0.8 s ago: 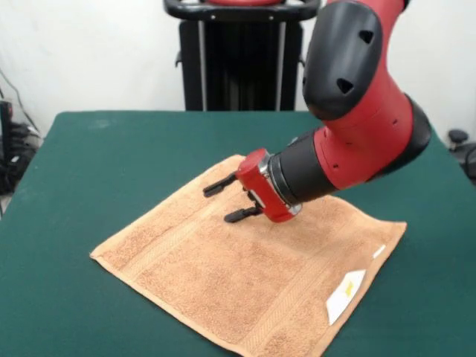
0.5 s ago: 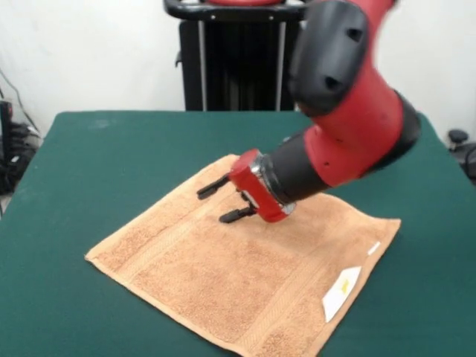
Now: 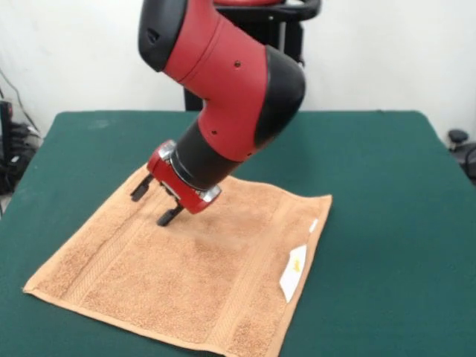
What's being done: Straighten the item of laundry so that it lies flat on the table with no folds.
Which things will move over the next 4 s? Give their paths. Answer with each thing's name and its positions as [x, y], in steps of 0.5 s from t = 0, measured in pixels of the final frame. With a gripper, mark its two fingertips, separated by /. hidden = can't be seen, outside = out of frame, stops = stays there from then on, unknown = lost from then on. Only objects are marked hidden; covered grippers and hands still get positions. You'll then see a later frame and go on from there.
orange towel: [193, 257] [194, 257] [194, 257] [194, 257] [194, 257] [194, 257] [195, 257] [201, 253] [203, 251]
gripper: [157, 222]/[138, 203] [161, 220]/[142, 201] [161, 221]/[141, 202] [161, 221]/[141, 202] [161, 221]/[142, 203] [161, 221]/[143, 205] [162, 221]/[144, 207] [176, 215]/[157, 202] [218, 188]/[198, 177]

